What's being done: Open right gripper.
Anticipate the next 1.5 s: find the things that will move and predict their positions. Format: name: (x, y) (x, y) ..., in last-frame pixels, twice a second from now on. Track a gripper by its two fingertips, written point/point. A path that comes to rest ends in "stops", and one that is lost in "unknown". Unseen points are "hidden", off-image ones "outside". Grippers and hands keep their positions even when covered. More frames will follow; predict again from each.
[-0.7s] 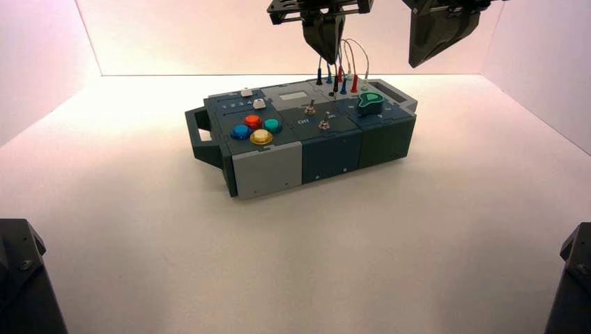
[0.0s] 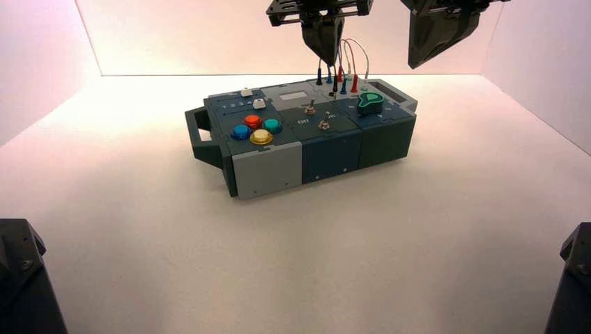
robot's right gripper: (416, 58)/(419, 57) (381, 62)/(446, 49) stops

